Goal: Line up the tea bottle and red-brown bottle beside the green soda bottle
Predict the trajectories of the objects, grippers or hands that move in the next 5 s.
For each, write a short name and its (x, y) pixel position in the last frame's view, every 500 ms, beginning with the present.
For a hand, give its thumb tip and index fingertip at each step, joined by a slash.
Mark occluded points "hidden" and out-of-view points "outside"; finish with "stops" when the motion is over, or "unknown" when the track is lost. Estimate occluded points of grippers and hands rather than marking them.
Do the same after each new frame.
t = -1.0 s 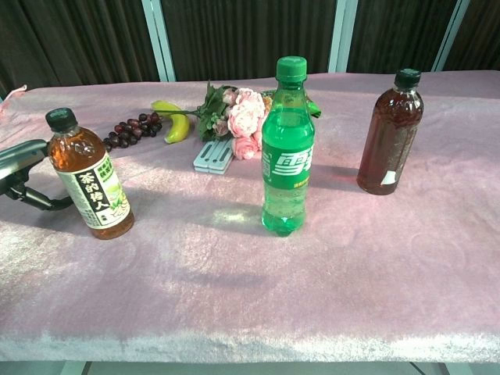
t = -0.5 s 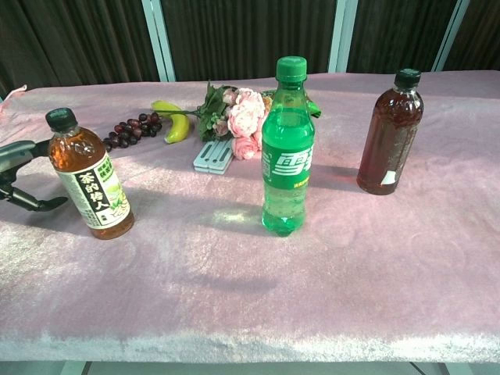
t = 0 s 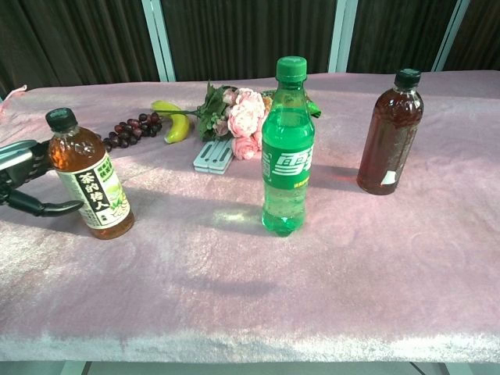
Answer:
tea bottle with pale green label: (91, 177) (107, 174) (98, 175) (104, 151) (187, 155) (217, 157) (227, 166) (227, 174) (223, 173) (200, 171) (206, 174)
left robot hand: (83, 204)/(100, 138) (122, 186)/(137, 125) (118, 187)/(127, 160) (127, 162)/(131, 134) (214, 171)/(199, 130) (244, 173)/(227, 133) (253, 181)/(237, 142) (252, 189)/(238, 148) (245, 185)/(229, 134) (188, 166)/(181, 91) outside

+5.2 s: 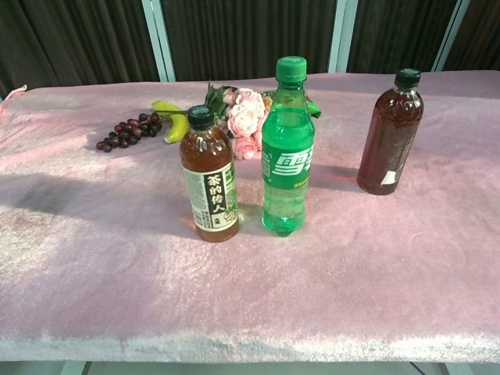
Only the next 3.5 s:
red-brown bottle: (391, 134) (391, 134) (394, 135) (384, 146) (363, 162) (349, 172) stops
right robot hand: outside (395, 130)/(393, 89) (388, 124)/(387, 100) (370, 134)/(369, 116) (348, 154)/(346, 129) (334, 164)/(332, 130) (357, 172)/(341, 102) (430, 190)/(391, 105)

